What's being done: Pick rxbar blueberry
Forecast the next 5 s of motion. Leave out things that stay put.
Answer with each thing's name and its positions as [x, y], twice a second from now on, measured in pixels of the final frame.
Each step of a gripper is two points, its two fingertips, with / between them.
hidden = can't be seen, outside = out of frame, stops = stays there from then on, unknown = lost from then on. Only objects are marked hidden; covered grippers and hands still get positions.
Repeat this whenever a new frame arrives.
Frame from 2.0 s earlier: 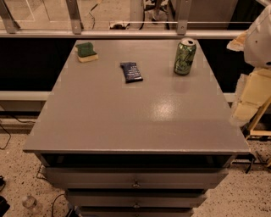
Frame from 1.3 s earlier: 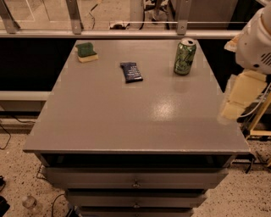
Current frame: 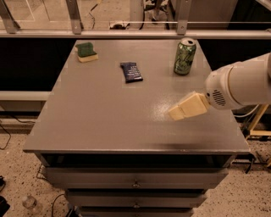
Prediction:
robot gripper: [166, 117]/[166, 111] [164, 108]/[165, 103] [155, 104]/[156, 98] [141, 94]/[142, 89] [127, 80]/[128, 76] [116, 71]/[119, 68] [113, 72]/[116, 69] [111, 74]/[114, 71] stops

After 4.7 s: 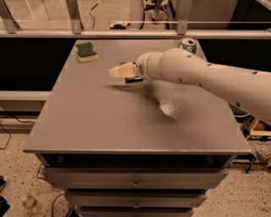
robot gripper: [110, 74]/[112, 70] [112, 75]/[114, 72] [113, 77]/[115, 73] [114, 78]/[116, 74] [111, 78]/[113, 74] [110, 79]/[112, 75] [111, 78]/[113, 73] [114, 76]/[116, 70] [118, 74]/[120, 68] [121, 71]/[123, 66] [121, 70]/[123, 65]

